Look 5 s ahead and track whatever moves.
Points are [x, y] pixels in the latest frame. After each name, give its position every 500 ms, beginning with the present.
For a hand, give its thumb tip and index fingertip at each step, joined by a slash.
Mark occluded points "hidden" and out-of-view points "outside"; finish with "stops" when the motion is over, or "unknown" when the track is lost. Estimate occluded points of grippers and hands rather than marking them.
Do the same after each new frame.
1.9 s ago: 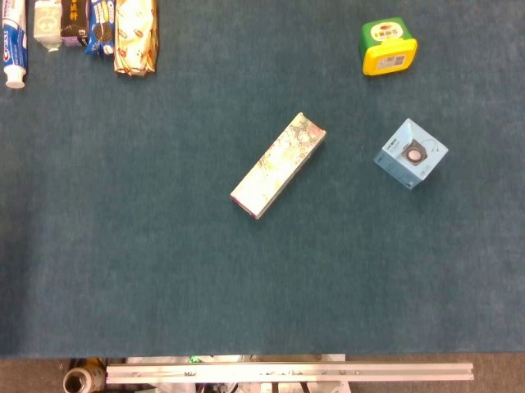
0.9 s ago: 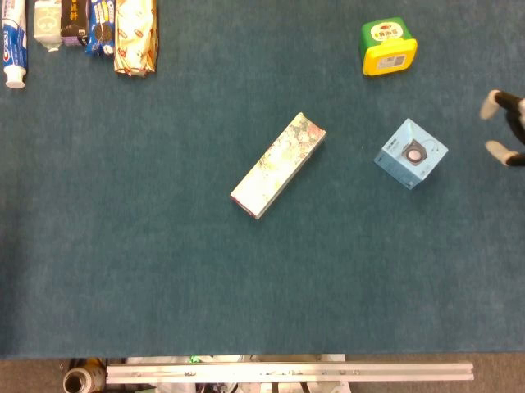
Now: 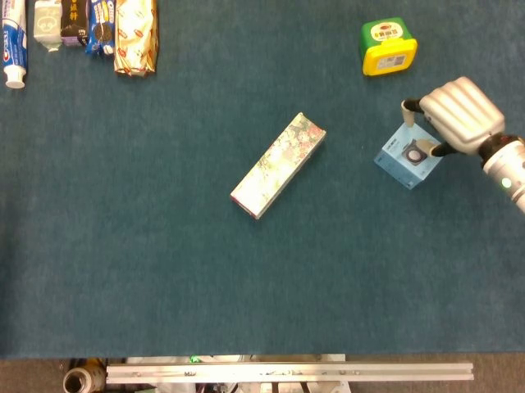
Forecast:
pale green sticky note: [409, 138] [409, 138] [409, 138] [409, 140] [408, 142] [383, 133] [325, 149] [297, 151] [281, 153] [278, 157] [277, 160]
right robot hand: [418, 142]/[409, 124] [417, 143]/[409, 129] [414, 147]/[406, 134] [413, 146]/[410, 138] [412, 145]/[412, 141] [386, 138]/[386, 133] [328, 152]/[327, 147] [297, 153]/[298, 149] [280, 156]/[282, 152] [278, 160]/[279, 155] [282, 165]/[278, 156]

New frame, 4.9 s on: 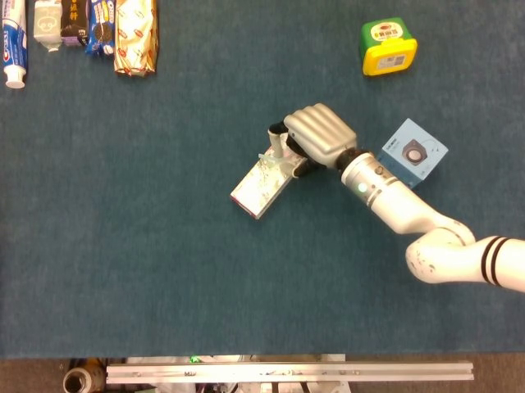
left robot hand: outside outside outside outside outside outside outside outside [30, 210]/[46, 135] [75, 191]/[104, 136] [141, 179]/[184, 145]
right robot hand: [281, 165]/[278, 156] [284, 165]/[280, 155] [286, 170]/[280, 158] [286, 177]/[279, 166] [286, 179]/[279, 167] [290, 174]/[283, 161] [290, 165]/[284, 154] [312, 147]/[308, 132] [402, 129]/[399, 116] [478, 118]/[476, 106] [504, 99]/[496, 90]

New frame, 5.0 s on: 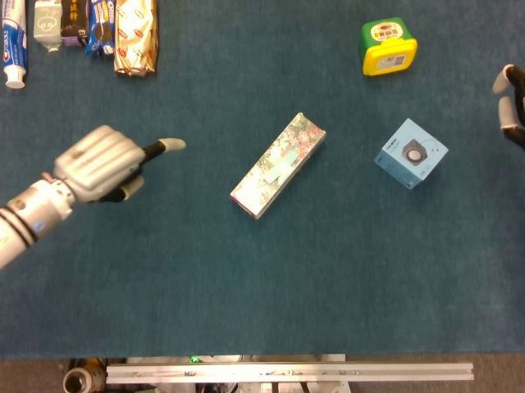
left robot hand: [141, 179]/[184, 145] [191, 178]/[237, 148] [230, 180]/[278, 154] [248, 183]/[293, 160] [246, 180]/[291, 157] [244, 177]/[288, 153] [244, 176]/[287, 151] [246, 177]/[290, 153] [249, 179]/[292, 156] [248, 179]/[292, 155] [245, 177]/[289, 152]
right robot hand: [504, 99]/[496, 90] [515, 89]/[501, 81] [523, 85]/[509, 77] [523, 90]/[520, 79] outside outside outside outside outside outside outside

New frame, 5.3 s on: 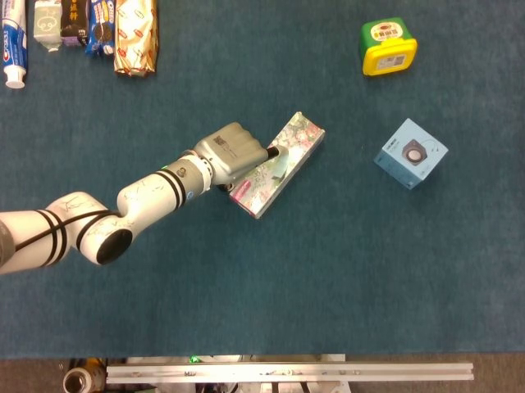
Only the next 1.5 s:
left robot hand: [243, 178]/[286, 152] [246, 177]/[290, 152] [244, 166]/[286, 136] [180, 129]/[216, 81]

